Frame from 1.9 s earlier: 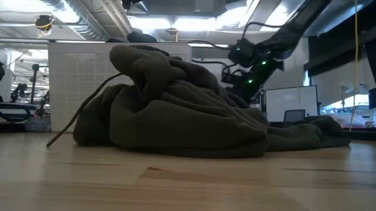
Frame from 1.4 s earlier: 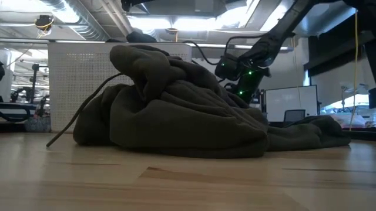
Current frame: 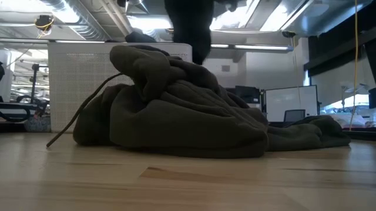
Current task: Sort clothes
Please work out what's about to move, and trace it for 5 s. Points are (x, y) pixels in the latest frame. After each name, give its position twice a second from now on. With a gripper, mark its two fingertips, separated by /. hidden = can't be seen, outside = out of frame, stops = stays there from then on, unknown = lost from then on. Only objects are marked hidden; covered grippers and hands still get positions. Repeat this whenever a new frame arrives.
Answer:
olive green hoodie: (188, 114) (188, 114) (188, 114) (188, 114) (188, 114) (188, 114) (188, 114) (188, 114) (187, 114) (190, 115) (198, 115)
black garment: (190, 25) (169, 31) (164, 37) (167, 41) stops
robot's right gripper: outside (171, 4)/(172, 5) (173, 37)/(179, 41) outside/(205, 4) (220, 2)/(213, 16) outside/(205, 10) (203, 7)/(199, 21) (192, 69)/(190, 71) (191, 80)/(187, 83) (172, 114)/(175, 108) (181, 136)/(183, 130)

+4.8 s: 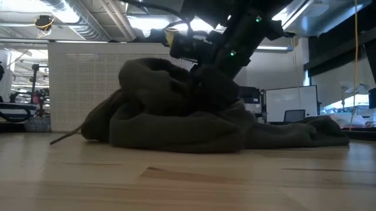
olive green hoodie: (193, 115) (206, 114) (210, 95) (211, 72) (199, 57) (195, 48) (178, 49) (175, 57) (172, 66) (169, 73) (168, 73)
robot's right gripper: (176, 137)/(180, 126) (194, 133)/(194, 132) (209, 57)/(209, 57) outside outside outside outside (148, 27)/(151, 29) (155, 16)/(161, 22) (208, 6)/(211, 11) (215, 72)/(217, 71)

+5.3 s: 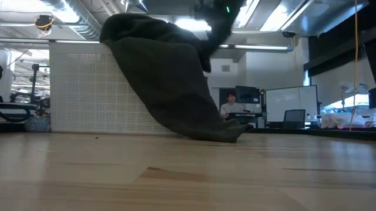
olive green hoodie: (168, 73) (162, 71) (160, 70) (160, 70) (160, 70) (160, 70) (160, 70) (162, 68) (150, 34) (150, 39) (150, 38)
robot's right gripper: (205, 57)/(205, 57) (161, 33)/(161, 33) (152, 51)/(152, 51) outside/(203, 0) (221, 52)/(221, 52) (220, 88)/(220, 90) (202, 88)/(201, 91) (179, 65)/(179, 65) outside (167, 21)/(167, 21) (158, 68)/(158, 68)

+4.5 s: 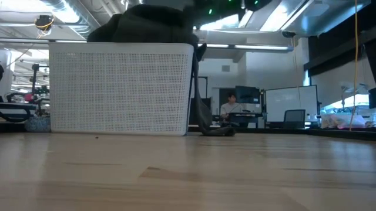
robot's right gripper: (167, 21)/(167, 21) (158, 68)/(158, 68) (156, 34)/(159, 37) (180, 13)/(183, 17) (217, 19)/(219, 22) (214, 65)/(217, 67) (199, 82)/(205, 83) (195, 78)/(201, 80) (195, 76)/(201, 77) (186, 84)/(193, 84) (196, 91)/(196, 91)

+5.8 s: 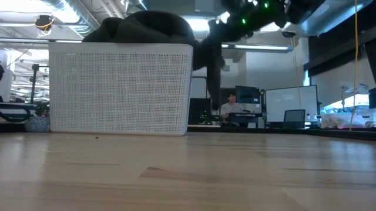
olive green hoodie: (152, 38) (144, 32) (142, 35) (140, 39) (142, 43) (146, 47) (148, 51) (147, 53) (137, 56) (123, 62) (123, 62)
robot's left gripper: outside outside outside outside (146, 10)/outside (149, 45)/(156, 41) (133, 82)/(140, 81) (134, 15)/(137, 5) (159, 63)/(165, 59) (152, 43)/(157, 37) outside
robot's right gripper: (209, 39)/(209, 39) outside outside (149, 2)/(149, 2) (168, 5)/(174, 7) outside outside outside outside outside outside

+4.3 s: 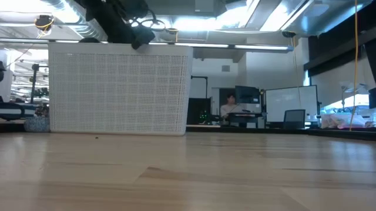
robot's left gripper: (144, 80)/(149, 78) (143, 4)/outside outside outside outside (116, 13)/(116, 13) (111, 15)/(111, 15) (104, 14)/(104, 14) (96, 4)/(96, 4) outside (100, 53)/(100, 53)
robot's right gripper: outside outside outside outside outside (280, 4)/(277, 14) (279, 9)/(276, 19) stops

